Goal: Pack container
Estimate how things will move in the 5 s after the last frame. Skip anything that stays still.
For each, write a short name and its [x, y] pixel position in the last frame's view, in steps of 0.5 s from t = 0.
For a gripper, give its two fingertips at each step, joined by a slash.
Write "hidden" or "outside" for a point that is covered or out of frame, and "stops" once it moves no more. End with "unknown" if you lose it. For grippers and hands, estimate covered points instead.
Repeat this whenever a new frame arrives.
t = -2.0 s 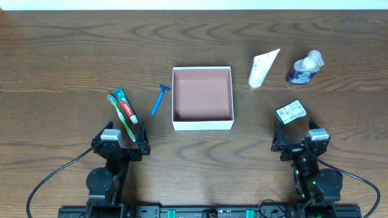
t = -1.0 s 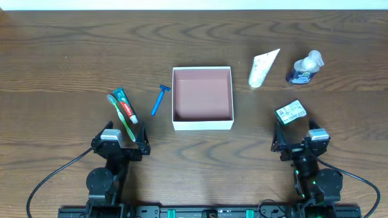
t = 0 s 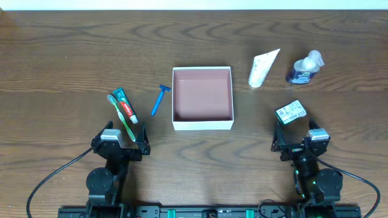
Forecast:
white lotion tube: [263, 68] [263, 68] [263, 68] [263, 68] [263, 68] [263, 68] [263, 68] [264, 68] [261, 71] [262, 57] [213, 67]
robot's right gripper: [277, 123]/[309, 120] [277, 123]/[309, 120] [277, 123]/[310, 115] [269, 73]/[301, 61] [251, 53]/[272, 52] [253, 58]/[279, 65] [254, 53]/[277, 63] [260, 56]/[270, 61] [265, 61]/[265, 61] [276, 55]/[276, 55] [212, 67]/[212, 67]

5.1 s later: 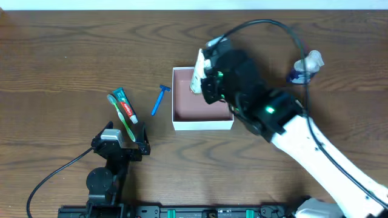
white lotion tube: [201, 70] [190, 73] [186, 73] [185, 72] [186, 72] [183, 71] [180, 73] stops
robot's right gripper: [206, 70]/[206, 70] [193, 69]/[193, 69] [188, 70]/[188, 70] [187, 69]/[187, 69] [190, 66]/[190, 66] [182, 67]/[191, 65] [179, 70]/[181, 69] [177, 70]/[184, 69] [169, 73]/[193, 70] [216, 47]/[248, 47] [297, 37]/[333, 41]

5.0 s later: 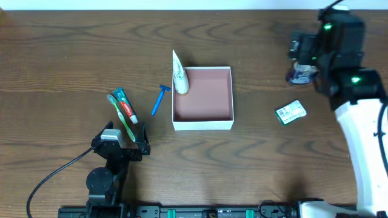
blue pump soap bottle: [304, 68] [304, 68] [304, 68] [302, 70] [291, 69] [252, 50] [216, 64] [207, 73] [201, 74] stops
robot's right gripper: [297, 37]/[333, 41] [308, 46]/[338, 48] [299, 56]/[319, 56] [307, 58]/[311, 58] [300, 55]/[305, 55] [243, 35]/[249, 33] [209, 53]/[214, 51] [207, 59]/[211, 57] [199, 61]/[203, 60] [198, 62]/[202, 60] [197, 65]/[201, 63]

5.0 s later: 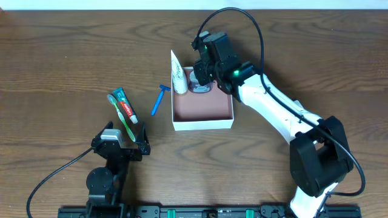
green and white soap box: [290, 113] [290, 113] [290, 113] hidden [290, 113] [290, 113] [290, 113] [289, 113] [289, 112] [287, 112] [281, 112]
robot's right gripper: [197, 65]/[201, 63] [193, 66]/[202, 61] [189, 61]/[201, 55] [216, 36]/[236, 32] [299, 77]/[320, 88] [295, 102]/[308, 114] [289, 112]/[300, 125] [288, 109]/[298, 121] [285, 103]/[301, 123] [281, 96]/[298, 116] [279, 101]/[290, 111]

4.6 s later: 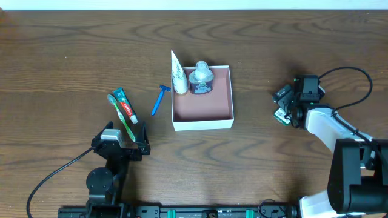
green and white soap box: [286, 113] [280, 112] [274, 112] [271, 111] [272, 111] [273, 111] [263, 93] [250, 70] [228, 72] [224, 79] [219, 85]
robot's right gripper: [281, 97]/[297, 116] [278, 101]/[288, 109] [266, 101]/[278, 107] [265, 111]/[283, 114] [266, 119]/[283, 120] [266, 110]/[281, 110] [265, 111]/[276, 111] [244, 67]/[254, 68] [222, 67]/[232, 69] [218, 75]/[228, 78] [211, 73]/[230, 77]

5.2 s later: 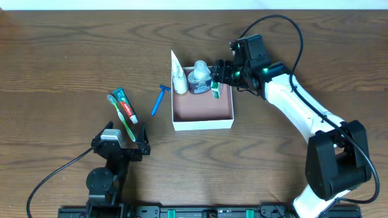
green and white toothbrush: [121, 117] [121, 117] [121, 117] [121, 117] [121, 117] [121, 117] [121, 117] [119, 118] [114, 120] stops
robot's left gripper: [112, 123]/[143, 124] [112, 123]/[143, 124] [112, 123]/[143, 124] [113, 123]/[143, 124] [113, 110]/[142, 103] [123, 116]/[149, 107] [123, 122]/[146, 112] [120, 112]/[140, 103] [123, 115]/[142, 106] [129, 110]/[135, 108] [128, 108]/[130, 107]
robot's right gripper: [210, 72]/[229, 77] [240, 62]/[263, 69] [323, 70]/[346, 92] [332, 72]/[355, 95] stops

